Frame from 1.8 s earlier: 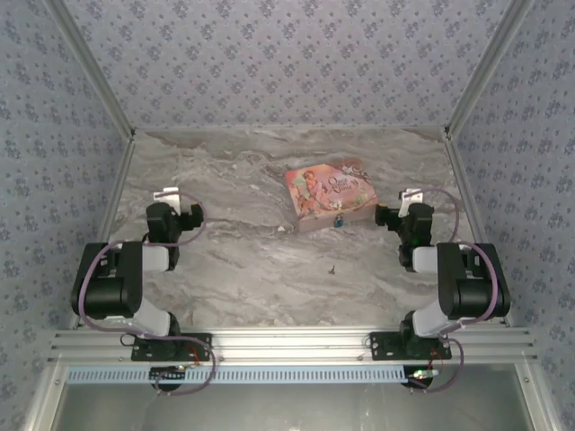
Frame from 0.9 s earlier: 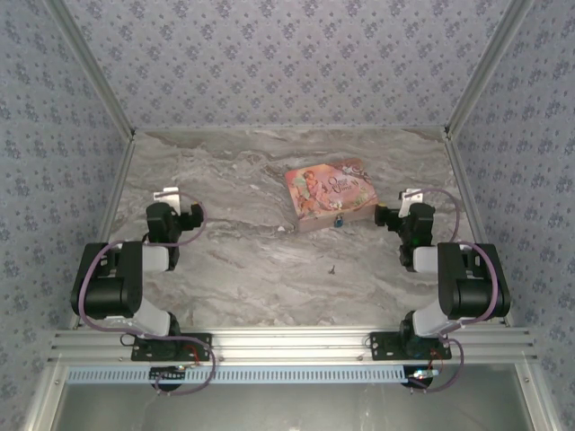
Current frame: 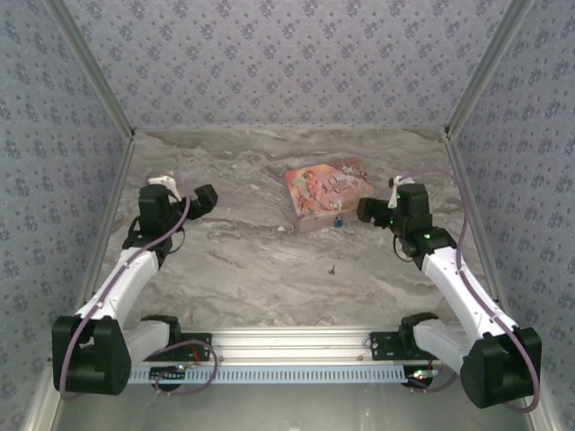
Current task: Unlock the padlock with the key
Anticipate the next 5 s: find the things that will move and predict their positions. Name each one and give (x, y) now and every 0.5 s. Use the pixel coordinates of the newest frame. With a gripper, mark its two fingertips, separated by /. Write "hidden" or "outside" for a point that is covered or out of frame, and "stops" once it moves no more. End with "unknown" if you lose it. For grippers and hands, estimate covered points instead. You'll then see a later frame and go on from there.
robot's left gripper: (186, 199)/(211, 189) (231, 212)/(254, 204) (232, 207)/(255, 199) (231, 207)/(255, 199) (231, 209)/(254, 201) (230, 209)/(254, 200) (229, 208)/(253, 200) (229, 208)/(253, 200) (229, 208)/(253, 200) (232, 205)/(255, 195) (255, 179)/(268, 166)
robot's right gripper: (364, 203)/(393, 207) (329, 254)/(351, 252) (325, 264)/(343, 263) (327, 268)/(340, 267) (327, 271)/(338, 270) (329, 272)/(338, 271) (331, 274)/(339, 274) (333, 274)/(339, 274) (336, 274)/(338, 274) (339, 260)/(339, 260) (330, 202)/(330, 201)

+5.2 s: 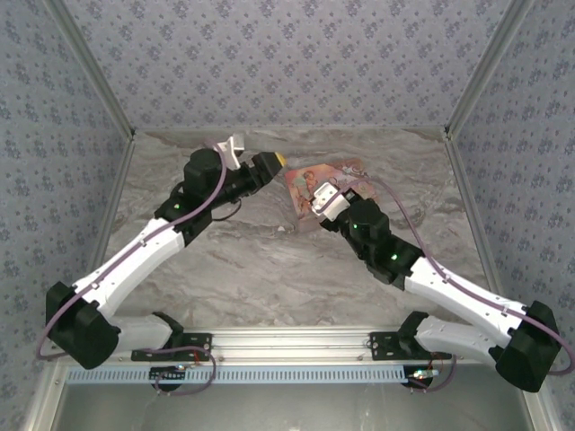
small metal key: hidden hidden hidden hidden hidden (314, 183) (315, 188) (316, 194) stops
robot's left gripper: (273, 170)/(283, 160) (303, 174)/(311, 167) (317, 178)/(322, 173) (319, 176)/(322, 174) (318, 175)/(318, 175) (311, 177)/(311, 177) (312, 193)/(312, 193) stops
robot's right gripper: (326, 188)/(326, 188) (323, 183)/(324, 183) (321, 181)/(322, 181) (323, 181)/(323, 180) (322, 182)/(323, 182) (323, 201)/(340, 183) (330, 201)/(340, 186) (318, 206)/(322, 193) (312, 206)/(315, 195) (310, 202)/(311, 197) (309, 200)/(309, 200)

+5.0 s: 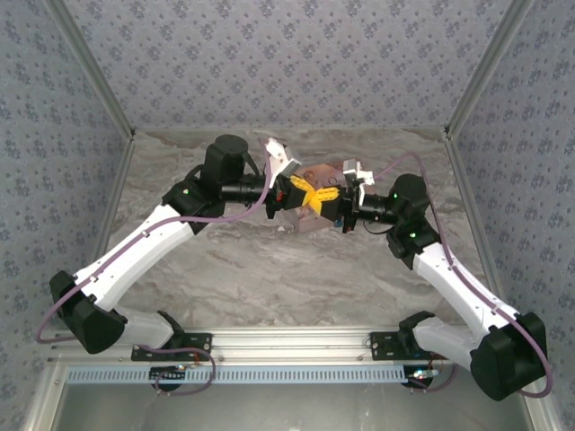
pink illustrated box: (332, 195) (332, 195) (332, 195) (332, 195) (332, 195) (332, 195) (320, 197) (308, 198) (296, 198) (284, 199) (284, 199)
small blue padlock: (339, 221) (339, 221) (339, 221) (339, 221) (339, 221) (339, 221) (324, 224) (306, 225) (287, 225) (269, 225) (269, 225)
small metal key: (313, 195) (308, 197) (330, 196) (336, 199) (342, 203) (341, 204) (340, 205) (329, 205) (319, 206) (308, 207) (304, 205)
robot's left gripper: (313, 193)/(313, 193) (292, 169)/(306, 186) (256, 170)/(282, 169) (275, 206)/(297, 197) (285, 214)/(305, 204) (281, 220)/(302, 210) (263, 221)/(283, 210) (231, 215)/(251, 203) (215, 207)/(237, 197) (237, 227)/(259, 228) (250, 230)/(267, 232)
robot's right gripper: (309, 200)/(309, 200) (312, 197)/(312, 197) (335, 197)/(335, 197) (345, 203)/(345, 203) (344, 204)/(344, 204) (343, 206)/(343, 206) (342, 207)/(342, 207) (342, 208)/(342, 208) (338, 209)/(338, 209) (312, 206)/(312, 206) (302, 204)/(302, 205)

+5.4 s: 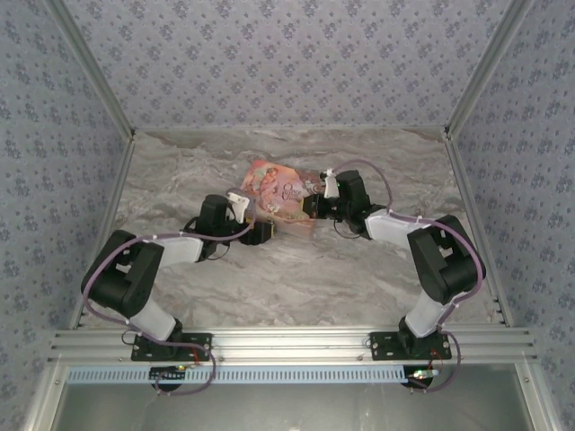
small blue padlock: (269, 225) (269, 225) hidden hidden hidden hidden (282, 217) stops
small metal key: (301, 204) (299, 204) (298, 204) (298, 205) (299, 200) (302, 214) (301, 227) (301, 229) (298, 228) (297, 225) (296, 223)
robot's left gripper: (257, 224)/(272, 228) (265, 226)/(278, 231) (268, 228)/(278, 232) (270, 228)/(277, 230) (269, 226)/(276, 228) (272, 226)/(277, 227) (277, 224)/(281, 223) (281, 220)/(284, 218) stops
robot's right gripper: (301, 205)/(302, 205) (300, 205)/(301, 205) (300, 205)/(300, 205) (299, 205)/(299, 205) (299, 201)/(299, 201) (307, 211)/(307, 211) (303, 236)/(303, 236) (303, 233)/(303, 232) (299, 232)/(299, 232) (299, 230)/(299, 230) (297, 226)/(297, 226)

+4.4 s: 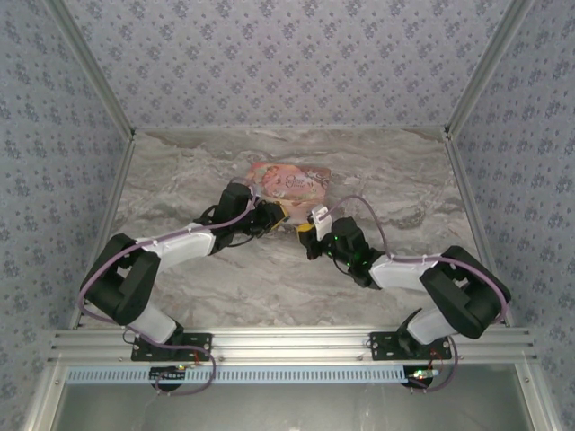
small metal key: (297, 225) (296, 224) (295, 222) (295, 221) (294, 220) (292, 217) (291, 215) (291, 214) (290, 214) (291, 222) (291, 230)
robot's left gripper: (283, 218)/(285, 215) (283, 218)/(285, 215) (283, 218)/(285, 215) (283, 217)/(286, 215) (283, 216)/(286, 214) (282, 214)/(284, 211) (281, 213)/(284, 210) (281, 211)/(283, 208) (282, 213)/(287, 208) (279, 221)/(288, 212) (272, 228)/(278, 220)
robot's right gripper: (298, 229)/(299, 229) (298, 228)/(298, 228) (295, 226)/(295, 226) (296, 224)/(296, 224) (295, 223)/(295, 222) (293, 220)/(293, 220) (289, 218)/(289, 217) (288, 215)/(288, 215) (290, 217)/(291, 217) (294, 226)/(294, 226) (293, 230)/(294, 230)

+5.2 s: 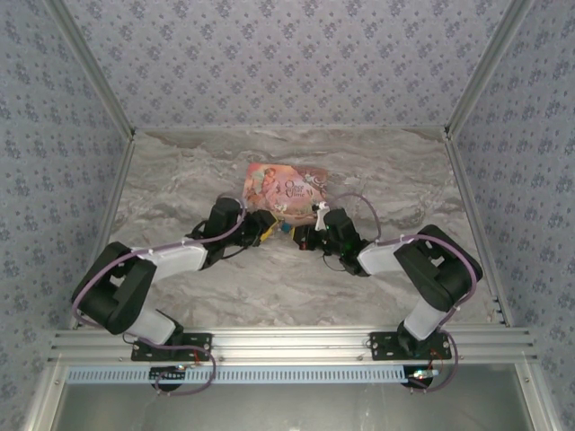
robot's left gripper: (271, 229)/(276, 220) (277, 234)/(281, 225) (282, 236)/(286, 228) (284, 234)/(287, 228) (288, 233)/(290, 226) (289, 229)/(290, 226) stops
robot's right gripper: (293, 232)/(293, 232) (292, 236)/(292, 236) (291, 235)/(292, 235) (292, 235)/(292, 235) (294, 234)/(294, 234) (294, 233)/(295, 233) (293, 231)/(299, 232) (296, 231)/(315, 222) (303, 244)/(320, 217) (302, 241)/(309, 226) (299, 233)/(305, 222)

